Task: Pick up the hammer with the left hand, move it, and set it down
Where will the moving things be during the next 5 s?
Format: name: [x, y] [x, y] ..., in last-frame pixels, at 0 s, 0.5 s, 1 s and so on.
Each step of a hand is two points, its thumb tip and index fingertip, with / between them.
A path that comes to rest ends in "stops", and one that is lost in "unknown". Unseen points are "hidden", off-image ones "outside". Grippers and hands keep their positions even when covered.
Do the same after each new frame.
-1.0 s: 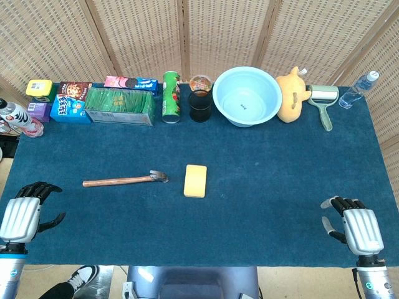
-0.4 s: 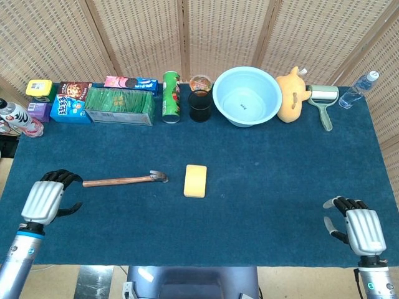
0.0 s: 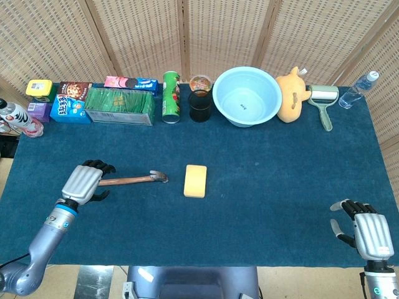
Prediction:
wooden-handled claw hammer: [129, 180] [129, 180] [129, 180] [129, 180] [129, 179] [127, 177] [124, 176] [125, 176] [136, 171] [150, 171] [155, 171]
left robot hand: [108, 191]/[115, 171] [130, 189]/[136, 169] [132, 186]/[138, 172] [131, 185]/[137, 173] [132, 184]/[139, 173] [133, 182]/[139, 172] [133, 182]/[139, 172] [134, 182]/[140, 173] [144, 178]/[151, 169] [158, 177]/[163, 168] [163, 176]/[168, 168]
right robot hand: [332, 220]/[330, 209] [335, 221]/[334, 210] [339, 222]/[337, 211] [341, 222]/[340, 211] [343, 222]/[343, 211] [343, 223]/[343, 212] [343, 225]/[343, 214] [344, 226]/[344, 214] [347, 226]/[346, 214] [350, 226]/[350, 215] [352, 227]/[353, 216]

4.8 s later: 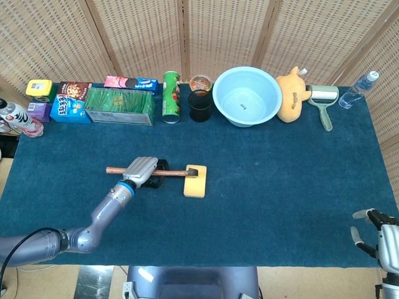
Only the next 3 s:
wooden-handled claw hammer: [155, 173] [154, 170] [155, 174] [146, 175] [124, 178] [119, 185] [123, 189]
left robot hand: [163, 178]/[168, 169] [162, 175]/[167, 166] [162, 179]/[168, 170] [154, 180]/[159, 171] [133, 182]/[138, 173] [127, 189]/[131, 160] [116, 194]/[117, 151]
right robot hand: [352, 227]/[353, 216] [352, 227]/[352, 216] [353, 228]/[354, 217] [351, 227]/[351, 216] [347, 226]/[347, 215] [346, 226]/[346, 215] [344, 223]/[344, 212]

